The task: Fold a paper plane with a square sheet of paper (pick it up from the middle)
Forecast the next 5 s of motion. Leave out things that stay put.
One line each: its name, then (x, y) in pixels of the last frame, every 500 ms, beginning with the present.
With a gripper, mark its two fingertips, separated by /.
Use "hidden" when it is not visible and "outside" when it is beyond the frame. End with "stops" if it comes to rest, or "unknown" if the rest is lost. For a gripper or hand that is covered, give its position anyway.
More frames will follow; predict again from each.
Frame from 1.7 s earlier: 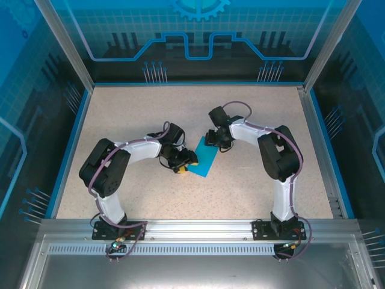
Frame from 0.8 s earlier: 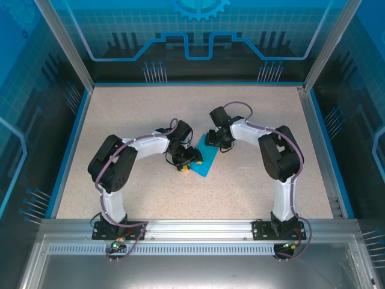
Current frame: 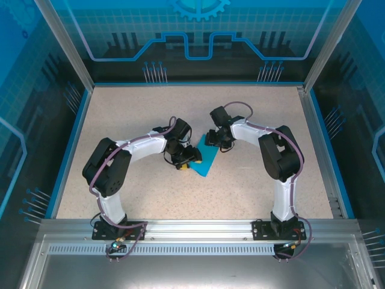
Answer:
robot's left gripper: (189, 167)/(199, 163) (191, 165)/(201, 160) (201, 160)/(210, 155) (201, 156)/(210, 152) (198, 157)/(207, 153) (195, 162)/(200, 160) (192, 164)/(193, 164) (192, 161)/(198, 159) (201, 153)/(207, 150) (200, 158)/(204, 156) (199, 156)/(201, 155)
robot's right gripper: (209, 144)/(218, 146) (209, 144)/(218, 146) (209, 144)/(218, 146) (209, 144)/(218, 146) (209, 144)/(218, 146) (209, 144)/(218, 146) (208, 144)/(217, 146) (206, 144)/(215, 146) (203, 144)/(212, 146) (210, 146)/(218, 149) (201, 161)/(206, 162)

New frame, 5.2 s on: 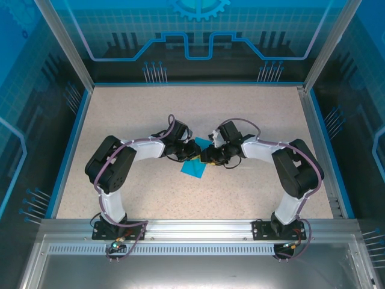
robot's left gripper: (199, 156)/(201, 155) (199, 156)/(201, 155) (199, 155)/(201, 154) (199, 155)/(200, 154) (199, 159)/(200, 158) (199, 160)/(200, 160) (200, 161)/(200, 161) (199, 161)/(200, 161) (199, 163)/(200, 162) stops

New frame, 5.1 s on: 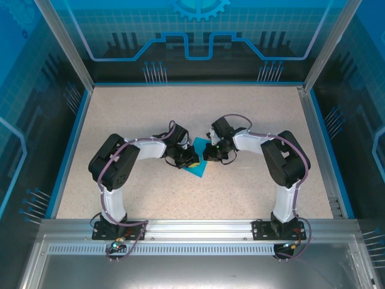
robot's left gripper: (198, 164)/(198, 164) (197, 165)/(198, 164) (198, 165)/(198, 164) (198, 165)/(198, 164) (198, 158)/(199, 157) (195, 159)/(196, 159) (190, 156)/(193, 155) (184, 148)/(187, 147) (196, 153)/(197, 152) (195, 159)/(195, 159) (194, 160)/(195, 160)

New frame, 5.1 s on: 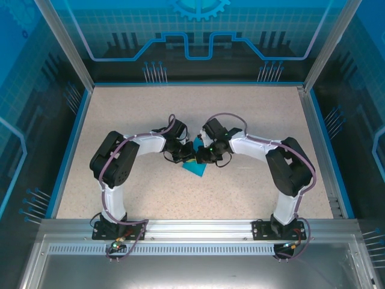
robot's left gripper: (194, 160)/(195, 160) (194, 160)/(195, 160) (194, 160)/(194, 160) (194, 160)/(194, 160) (194, 160)/(194, 160) (194, 160)/(195, 160) (195, 160)/(195, 160) (195, 160)/(195, 160) (196, 160)/(196, 159) (197, 167)/(197, 167) (197, 168)/(197, 168)
robot's right gripper: (198, 162)/(199, 162) (198, 170)/(199, 170) (198, 173)/(200, 173) (199, 174)/(200, 174) (201, 179)/(203, 179) (197, 172)/(198, 172) (199, 176)/(200, 176) stops

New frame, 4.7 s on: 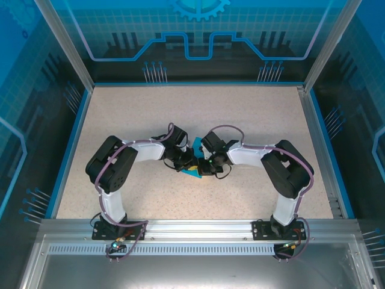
robot's left gripper: (198, 167)/(198, 167) (198, 168)/(198, 168) (197, 167)/(197, 167) (195, 163)/(195, 163) (191, 154)/(191, 154) (184, 144)/(184, 144) (178, 143)/(183, 140) (185, 151)/(190, 148) (188, 154)/(193, 150) (193, 160)/(198, 157) (198, 157)/(200, 155)
robot's right gripper: (200, 174)/(200, 174) (201, 174)/(201, 174) (201, 174)/(201, 174) (201, 174)/(201, 174) (201, 173)/(201, 173) (201, 173)/(201, 173) (198, 150)/(205, 149) (202, 155)/(208, 156) (206, 158)/(206, 158) stops

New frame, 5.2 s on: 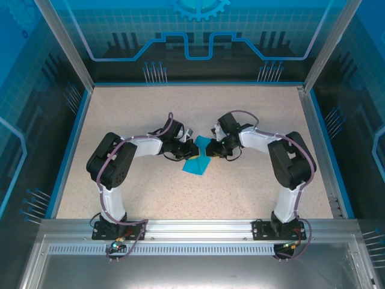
folded blue paper: (199, 155) (194, 146) (173, 131) (174, 134) (185, 137) (190, 140) (190, 144) (190, 145) (200, 151) (208, 155) (210, 156)
robot's left gripper: (199, 156)/(199, 155) (190, 147)/(190, 147) (175, 128)/(175, 128) (176, 135)/(176, 135) (188, 145)/(189, 146) (193, 150)/(202, 154) (177, 142)/(187, 139) (154, 154)/(170, 143) (157, 153)/(173, 142) (185, 157)/(195, 153) (198, 161)/(202, 159)
robot's right gripper: (207, 155)/(211, 156) (219, 135)/(235, 138) (230, 134)/(250, 139) (243, 137)/(264, 144) (244, 142)/(264, 149) (243, 138)/(264, 146) (215, 132)/(234, 135) (179, 137)/(195, 137) (184, 142)/(200, 142) (201, 146)/(215, 146) (208, 154)/(217, 156)

